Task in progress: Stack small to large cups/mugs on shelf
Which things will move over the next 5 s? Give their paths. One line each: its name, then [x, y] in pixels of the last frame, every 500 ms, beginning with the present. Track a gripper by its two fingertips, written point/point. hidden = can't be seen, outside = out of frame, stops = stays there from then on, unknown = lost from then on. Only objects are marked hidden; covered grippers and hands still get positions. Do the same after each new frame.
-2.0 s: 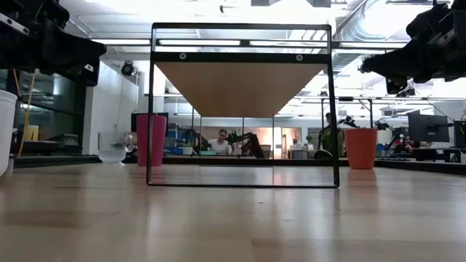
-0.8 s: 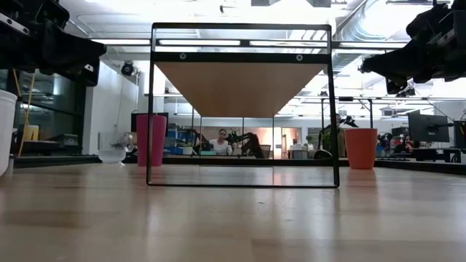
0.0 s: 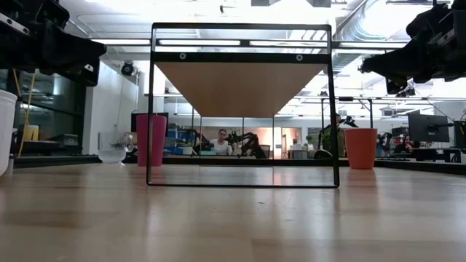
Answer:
robot's left gripper: [104, 49]/[104, 49] [104, 49]/[104, 49] [104, 49]/[104, 49] [104, 49]/[104, 49] [104, 49]/[104, 49] [104, 49]/[104, 49] [104, 39]/[104, 39] outside outside outside outside
robot's right gripper: [361, 66]/[361, 66] [361, 66]/[361, 66] [361, 66]/[361, 66] [361, 66]/[361, 66] [374, 3]/[374, 3] outside outside [373, 3]/[373, 3] [374, 2]/[374, 2] [373, 5]/[373, 5] [369, 11]/[369, 11]

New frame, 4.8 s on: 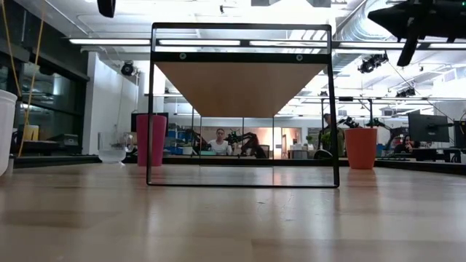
tall pink cup: [151, 140] [151, 140] [151, 140] [151, 140] [151, 140] [151, 140] [153, 140] [162, 116] [177, 65] hidden hidden
robot's left gripper: outside outside [152, 40]/[161, 30] [147, 98]/[158, 96] [138, 117]/[149, 117] [139, 128]/[150, 128] [141, 128]/[142, 128] [152, 101]/[152, 101] [170, 53]/[170, 53] outside outside
robot's right gripper: [367, 16]/[367, 16] [368, 13]/[368, 13] [355, 27]/[355, 32] [350, 31]/[350, 40] [350, 30]/[350, 39] [350, 31]/[350, 39] [350, 30]/[350, 39] [350, 30]/[350, 39] [350, 30]/[350, 39] [350, 30]/[350, 39] [350, 7]/[349, 16]

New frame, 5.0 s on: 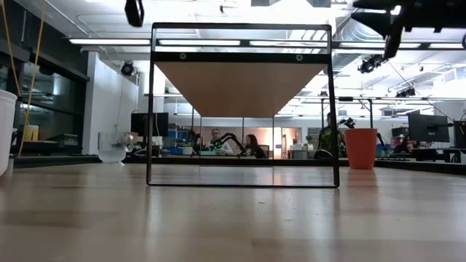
tall pink cup: hidden hidden hidden hidden hidden hidden hidden [210, 0] [203, 40] [207, 69] hidden
robot's left gripper: outside outside outside outside outside outside outside outside [186, 39]/[186, 39] [200, 67]/[200, 67] [199, 69]/[199, 69]
robot's right gripper: [350, 7]/[349, 16] outside outside outside outside outside outside outside outside outside outside

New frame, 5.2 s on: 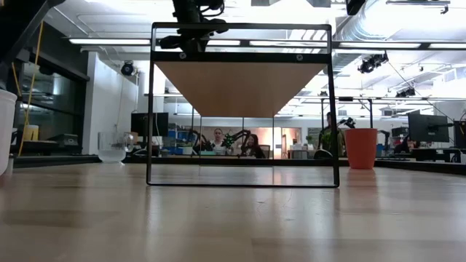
robot's left gripper: [198, 69]/[200, 69] [200, 69]/[208, 66] [207, 66]/[215, 63] [210, 33]/[217, 29] outside outside outside outside stops
robot's right gripper: outside outside outside outside outside outside outside outside outside/[375, 1] outside outside

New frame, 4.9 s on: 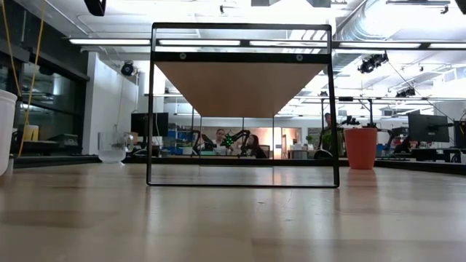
gray-purple cup: hidden hidden hidden [355, 6] hidden hidden hidden [285, 48] [278, 61] hidden hidden
robot's right gripper: outside outside outside outside outside outside outside [308, 26]/[308, 26] [289, 59]/[289, 59] [279, 71]/[279, 71] [277, 70]/[280, 72]

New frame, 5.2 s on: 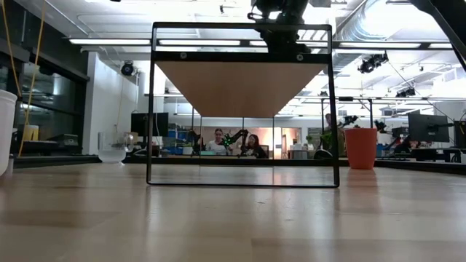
robot's right gripper: [272, 69]/[278, 72] [259, 64]/[266, 68] [270, 37]/[275, 42] [312, 12]/[314, 22] outside outside stops

